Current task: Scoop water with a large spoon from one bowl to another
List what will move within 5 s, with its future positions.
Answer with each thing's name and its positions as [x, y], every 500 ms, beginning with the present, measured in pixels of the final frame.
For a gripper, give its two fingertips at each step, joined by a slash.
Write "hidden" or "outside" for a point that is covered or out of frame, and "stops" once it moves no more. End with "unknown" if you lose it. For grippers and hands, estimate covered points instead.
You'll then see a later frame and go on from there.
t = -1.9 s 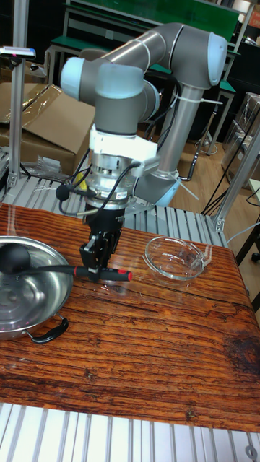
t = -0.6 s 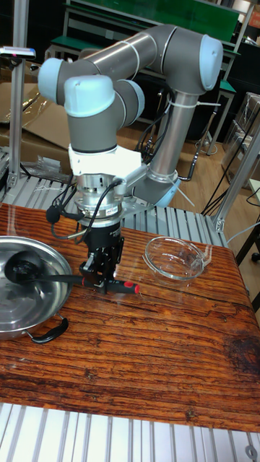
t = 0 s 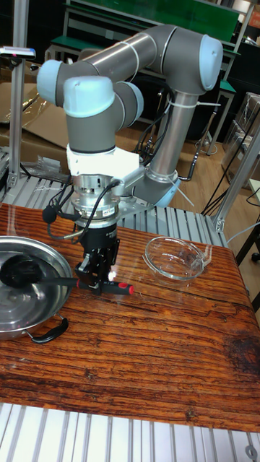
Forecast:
black ladle with red accents: [60, 281] [54, 278] [48, 275] [44, 273] [42, 273] [41, 272] [40, 272] [39, 271] [40, 274] [41, 278] [41, 281]
black two-finger gripper: [95, 292]/[102, 284] [87, 288]/[95, 280] [79, 285]/[87, 277] [73, 281]/[82, 274] [70, 278]/[79, 271] [68, 277]/[78, 271] [67, 278]/[77, 272] [65, 278]/[75, 272] [64, 285]/[75, 279] [64, 293]/[75, 287] [63, 300]/[75, 294]

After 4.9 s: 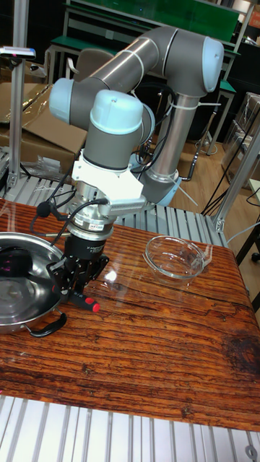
black ladle with red accents: [41, 281] [41, 282] [41, 281] [41, 281] [43, 283] [44, 284] [45, 280] [46, 275] [47, 270] [47, 264] [47, 260]
black two-finger gripper: [63, 300]/[75, 294] [63, 302]/[74, 296] [61, 301]/[73, 295] [61, 301]/[73, 295] [63, 302]/[74, 296] [64, 304]/[75, 298] [66, 297]/[77, 291] [68, 287]/[80, 281] [70, 277]/[82, 272] [69, 260]/[81, 256] [67, 248]/[80, 245]

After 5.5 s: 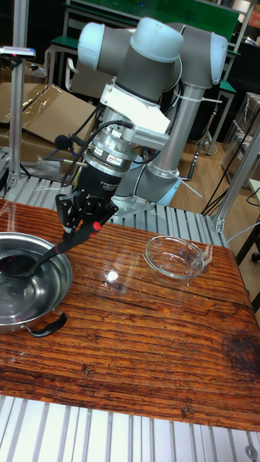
black ladle with red accents: [48, 255] [52, 261] [55, 265] [57, 267] [58, 268] [59, 270] [59, 271] [60, 271] [61, 271] [65, 263] [70, 253]
black two-finger gripper: [67, 239]/[79, 237] [72, 246]/[85, 243] [77, 252]/[89, 248] [79, 254]/[92, 251] [80, 256]/[92, 252] [80, 257]/[92, 253] [81, 258]/[93, 254] [81, 258]/[93, 254] [82, 258]/[94, 254] [85, 247]/[97, 244] [88, 233]/[100, 230]

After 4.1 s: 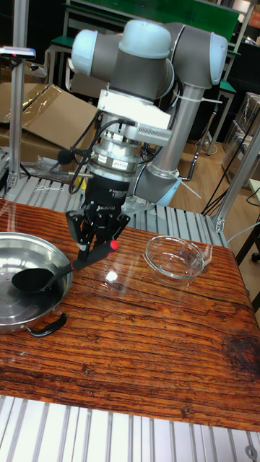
black ladle with red accents: [61, 271] [66, 261] [71, 251] [76, 241] [78, 233] [80, 226] [80, 229] [86, 224] [93, 219] [103, 219] [115, 219]
black two-finger gripper: [82, 258]/[94, 254] [85, 244]/[97, 241] [88, 231]/[100, 228] [91, 217]/[104, 214] [95, 213]/[107, 211] [100, 209]/[110, 207] [99, 210]/[110, 207] [105, 205]/[116, 203] [110, 201]/[121, 198] [116, 198]/[127, 196] [124, 195]/[135, 193]

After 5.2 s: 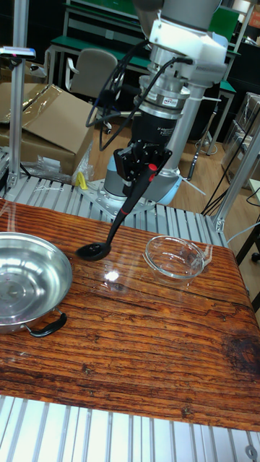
black ladle with red accents: [120, 218] [124, 215] [128, 211] [134, 209] [141, 207] [141, 206] [139, 205] [138, 206] [140, 209] [146, 205] [159, 204]
black two-finger gripper: [127, 193]/[139, 192] [131, 191]/[143, 190] [135, 188]/[147, 188] [141, 187]/[153, 187] [148, 186]/[160, 185] [148, 185]/[160, 185] [147, 184]/[159, 184] [147, 185]/[159, 185] [150, 186]/[161, 186] [155, 183]/[166, 183] [167, 182]/[179, 182]

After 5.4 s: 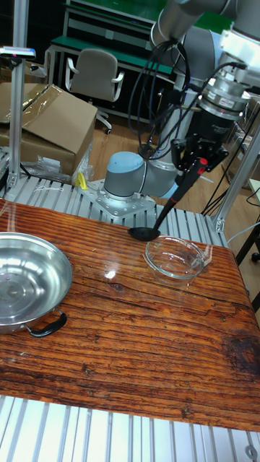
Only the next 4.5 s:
black ladle with red accents: [170, 205] [173, 207] [175, 210] [176, 211] [175, 210] [174, 209] [174, 209] [178, 210] [191, 215] [205, 220]
black two-finger gripper: [179, 182]/[190, 182] [181, 185]/[192, 185] [183, 188]/[195, 188] [184, 188]/[196, 189] [184, 187]/[195, 187] [183, 185]/[194, 185] [183, 185]/[195, 185] [186, 186]/[198, 186] [199, 191]/[210, 191] [211, 196]/[223, 196]

